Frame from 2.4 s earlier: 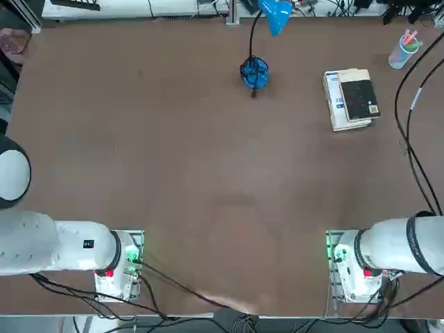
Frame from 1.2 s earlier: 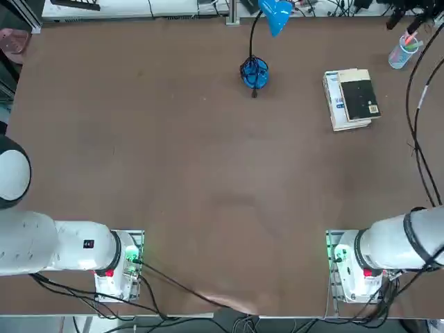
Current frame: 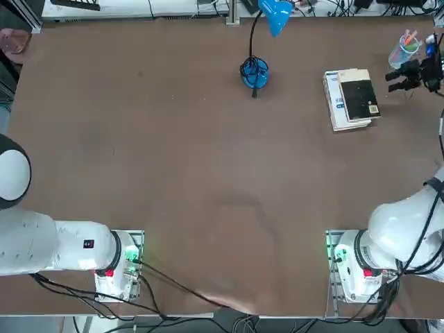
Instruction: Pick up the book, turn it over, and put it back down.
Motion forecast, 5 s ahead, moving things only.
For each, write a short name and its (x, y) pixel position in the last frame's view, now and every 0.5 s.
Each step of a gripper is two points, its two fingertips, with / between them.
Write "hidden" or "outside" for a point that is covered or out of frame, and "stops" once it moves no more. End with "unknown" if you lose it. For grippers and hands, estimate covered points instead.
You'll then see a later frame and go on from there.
black book with cream band: (359, 95) (359, 95) (359, 95) (359, 95) (359, 95) (358, 95) (357, 94) (366, 88) (392, 72) (398, 51) (386, 47)
right gripper: (386, 77)/(389, 89) (380, 84)/(379, 96) (377, 85)/(375, 98) (370, 83)/(370, 98) (368, 83)/(368, 97) (366, 85)/(367, 94) (365, 87)/(366, 90) (375, 76)/(377, 79) (398, 52)/(400, 55) (400, 28)/(402, 30) (382, 30)/(385, 30)

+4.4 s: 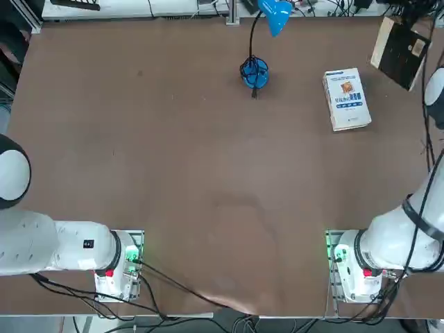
black book with cream band: (400, 53) (391, 44) (372, 59) (354, 74) (348, 86) (348, 88) stops
right gripper: (404, 29)/(406, 31) (387, 24)/(390, 25) (368, 47)/(369, 46) (349, 70)/(349, 67) (339, 88)/(339, 85) (337, 91)/(337, 88) (337, 92)/(337, 89) (337, 93)/(337, 91) stops

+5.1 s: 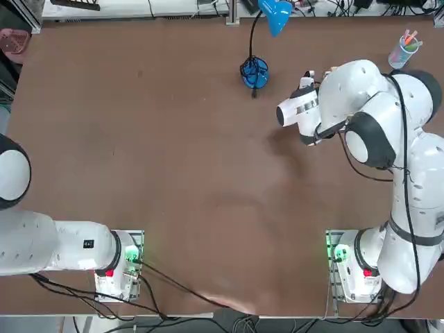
right gripper: (337, 96)/(337, 93) (337, 95)/(337, 92) (337, 94)/(337, 91) (337, 93)/(337, 91) (336, 94)/(336, 90) (335, 96)/(337, 87) (332, 96)/(337, 85) (330, 94)/(338, 84) (329, 92)/(339, 82) (328, 88)/(340, 80) (327, 82)/(341, 75)

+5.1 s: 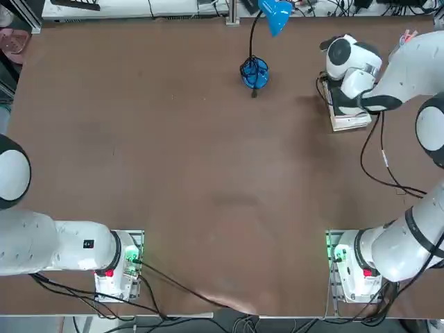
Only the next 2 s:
right gripper: (326, 80)/(341, 74) (330, 65)/(347, 61) (347, 51)/(370, 42) outside outside

